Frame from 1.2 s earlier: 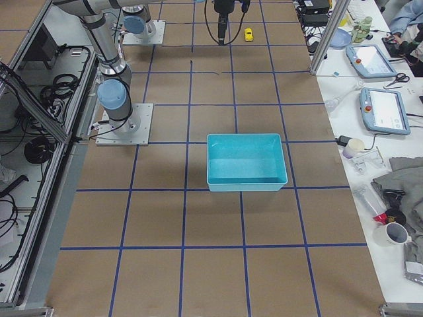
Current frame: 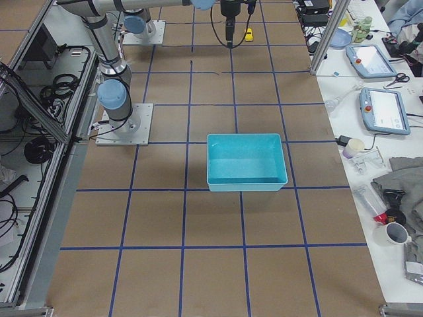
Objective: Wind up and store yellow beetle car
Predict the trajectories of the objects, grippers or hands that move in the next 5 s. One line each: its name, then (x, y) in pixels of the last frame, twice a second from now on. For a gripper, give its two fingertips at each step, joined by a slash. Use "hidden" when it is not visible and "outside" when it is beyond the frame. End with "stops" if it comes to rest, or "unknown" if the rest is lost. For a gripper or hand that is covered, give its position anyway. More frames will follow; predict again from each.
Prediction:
robot's left gripper: outside outside outside outside outside outside outside/(244, 1) (233, 8)/(247, 11) (238, 19)/(252, 20) (243, 30)/(256, 30) (243, 34)/(256, 34)
robot's right gripper: (232, 35)/(230, 47) (234, 39)/(232, 52) (227, 46)/(225, 57) (240, 44)/(240, 56) (239, 45)/(241, 57) (238, 46)/(239, 59) (240, 43)/(242, 56) (242, 39)/(244, 52) (241, 40)/(243, 53) (239, 41)/(240, 53) (238, 43)/(239, 54)

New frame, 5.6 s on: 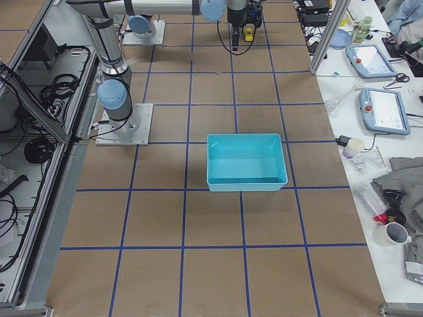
robot's right gripper: (236, 37)/(235, 51) (237, 44)/(238, 55) (246, 44)/(247, 55) (243, 42)/(244, 55) (236, 45)/(237, 57) (237, 47)/(242, 58) (240, 44)/(239, 57) (229, 46)/(227, 58) (228, 51)/(231, 62) (239, 49)/(242, 60) (239, 41)/(237, 55)

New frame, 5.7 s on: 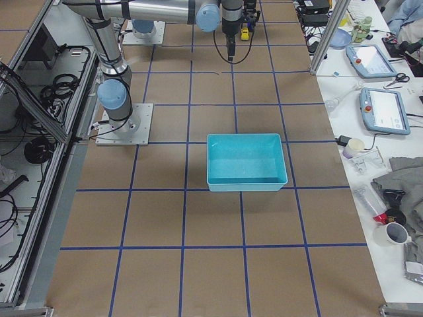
yellow beetle toy car: (245, 34) (245, 57) (246, 81) (247, 100) (247, 102) stops
robot's left gripper: (243, 29)/(252, 30) (244, 20)/(254, 21) outside outside outside outside outside stops
robot's right gripper: (229, 48)/(230, 60) (233, 49)/(235, 61) (235, 49)/(237, 61) (235, 48)/(236, 61) (233, 52)/(234, 64) (235, 63)/(236, 74) (238, 75)/(243, 86) (233, 81)/(247, 88) (237, 89)/(254, 90) (242, 94)/(258, 93) (242, 98)/(258, 96)

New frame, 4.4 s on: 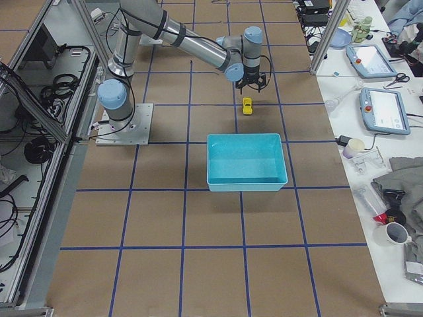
yellow beetle toy car: (247, 106) (247, 106) (247, 105) (248, 105) (250, 101) (254, 91) (254, 110) (254, 129) (252, 149) (248, 162) (246, 166)
robot's right gripper: (242, 94)/(258, 92) (242, 97)/(258, 96) (239, 101)/(255, 101) (239, 103)/(252, 103) (245, 100)/(253, 100) (251, 89)/(259, 88) (253, 99)/(262, 99) (249, 125)/(259, 125) (245, 146)/(255, 146) (243, 159)/(252, 159) (239, 163)/(248, 163)

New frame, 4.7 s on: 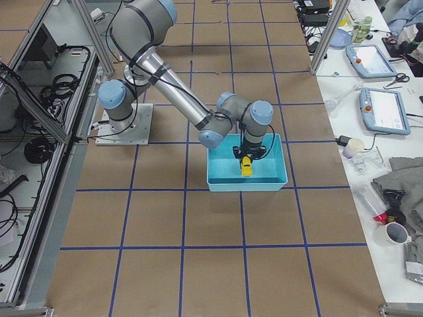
robot's right gripper: (241, 162)/(250, 162) (239, 163)/(248, 163) (238, 157)/(258, 156) (236, 139)/(258, 138) (231, 117)/(255, 116) (226, 106)/(251, 106) (226, 87)/(250, 88) (225, 54)/(248, 57) (220, 32)/(240, 38) (217, 23)/(234, 31) (217, 20)/(230, 30)

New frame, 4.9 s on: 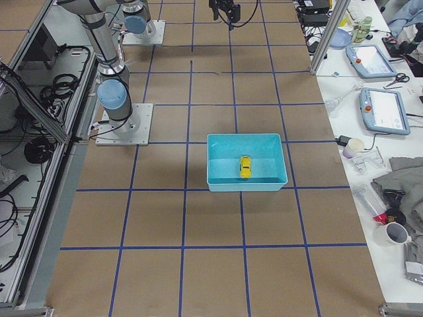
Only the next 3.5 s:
robot's right gripper: (217, 21)/(231, 30) (219, 18)/(228, 30) (222, 18)/(228, 31) (228, 21)/(231, 33) (236, 30)/(238, 42) stops

